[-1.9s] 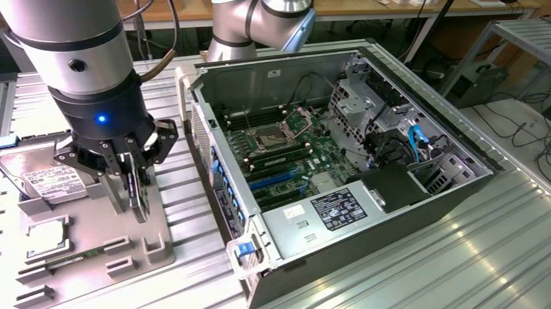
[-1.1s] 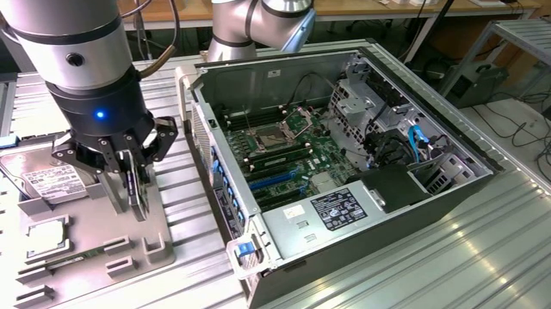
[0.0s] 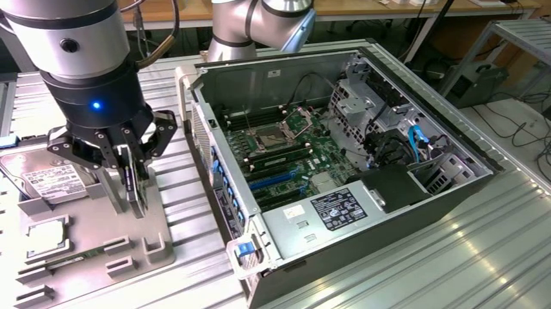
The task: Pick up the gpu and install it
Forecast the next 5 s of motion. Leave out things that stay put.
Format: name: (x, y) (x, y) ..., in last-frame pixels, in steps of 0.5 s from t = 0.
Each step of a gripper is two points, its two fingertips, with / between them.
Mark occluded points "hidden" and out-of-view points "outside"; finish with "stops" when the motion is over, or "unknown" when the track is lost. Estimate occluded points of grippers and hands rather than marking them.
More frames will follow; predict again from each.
graphics card: (132, 177) (132, 176) (131, 175) (131, 174) (131, 173) (130, 172) (130, 170) (129, 168) (128, 165) (127, 162) (125, 158)
gripper: (144, 176)/(129, 179) (143, 175)/(129, 178) (143, 175)/(128, 178) (143, 174)/(128, 178) (142, 173)/(127, 177) (142, 172)/(127, 175) (141, 170)/(126, 174) (141, 168)/(125, 171) (140, 167)/(125, 171) (139, 164)/(123, 168) (138, 160)/(122, 164)

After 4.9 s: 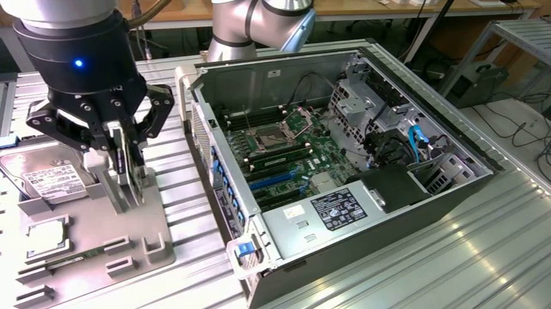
graphics card: (126, 160) (122, 149) (120, 142) (117, 133) (114, 124) (115, 122) (116, 120) (117, 118) (126, 115) (139, 113) (151, 111)
gripper: (138, 162)/(122, 165) (135, 150)/(118, 153) (132, 140)/(115, 144) (129, 131)/(111, 135) (126, 123)/(107, 126) (124, 119)/(106, 122) (124, 119)/(106, 122) (130, 118)/(111, 121) (139, 116)/(121, 119) (154, 114)/(136, 117) (165, 112)/(148, 115)

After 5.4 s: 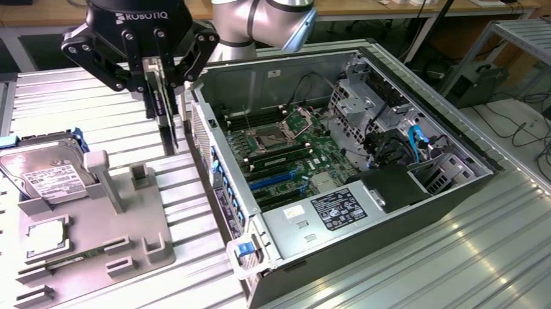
graphics card: (161, 109) (173, 107) (186, 106) (198, 104) (210, 102) (223, 100) (234, 98) (245, 97) (259, 95) (271, 93) (282, 92)
gripper: (173, 110)/(156, 113) (184, 109)/(167, 111) (191, 107)/(175, 110) (199, 106)/(183, 109) (218, 103)/(203, 106) (229, 102)/(214, 104) (239, 100)/(225, 103) (248, 99)/(235, 102) (259, 98)/(245, 100) (272, 96)/(259, 98) (282, 94)/(269, 97)

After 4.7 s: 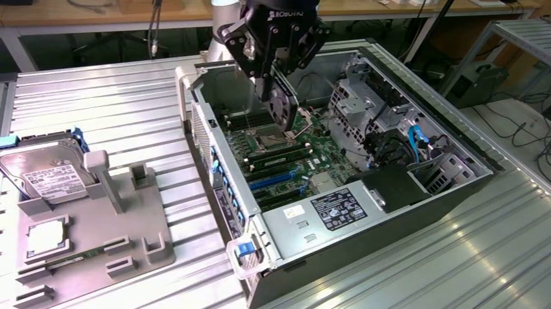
graphics card: (276, 93) (286, 91) (297, 89) (308, 87) (320, 86) (322, 85) (324, 83) (325, 82) (325, 81) (322, 79) (319, 77)
gripper: (277, 95)/(264, 97) (285, 94)/(272, 96) (294, 92)/(283, 95) (307, 90)/(296, 93) (319, 89)/(308, 91) (330, 87)/(320, 90) (330, 87)/(320, 90) (330, 87)/(320, 90) stops

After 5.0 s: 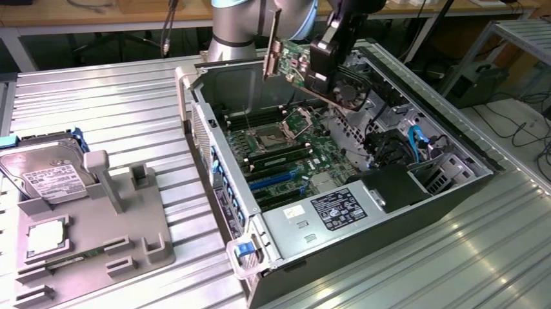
graphics card: (319, 77) (317, 76) (316, 76) (314, 76) (314, 75) (313, 76) (312, 77) (311, 85) (308, 92) (303, 99) (297, 106)
gripper: (327, 84)/(321, 91) (326, 84)/(322, 91) (325, 84)/(322, 91) (324, 83)/(322, 91) (323, 83)/(323, 91) (321, 83)/(323, 91) (319, 85)/(323, 93) (316, 92)/(322, 100) (314, 99)/(320, 107) (310, 106)/(315, 114) (303, 112)/(308, 120)

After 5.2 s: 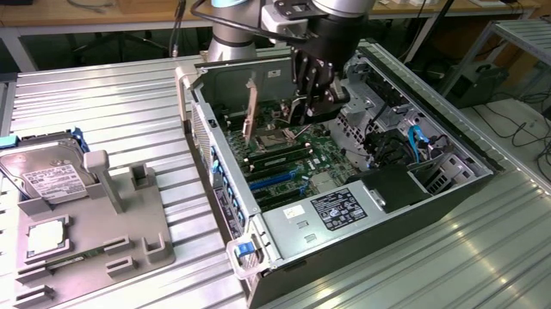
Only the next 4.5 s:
graphics card: (294, 108) (292, 115) (291, 121) (288, 127) (285, 133) (283, 137) (281, 142) (279, 149) (277, 154) (276, 157)
gripper: (301, 115)/(306, 122) (300, 121)/(305, 129) (298, 127)/(303, 134) (296, 130)/(301, 138) (293, 136)/(298, 143) (291, 141)/(295, 148) (290, 144)/(295, 151) (288, 152)/(292, 159) (287, 154)/(292, 162) (286, 160)/(290, 168)

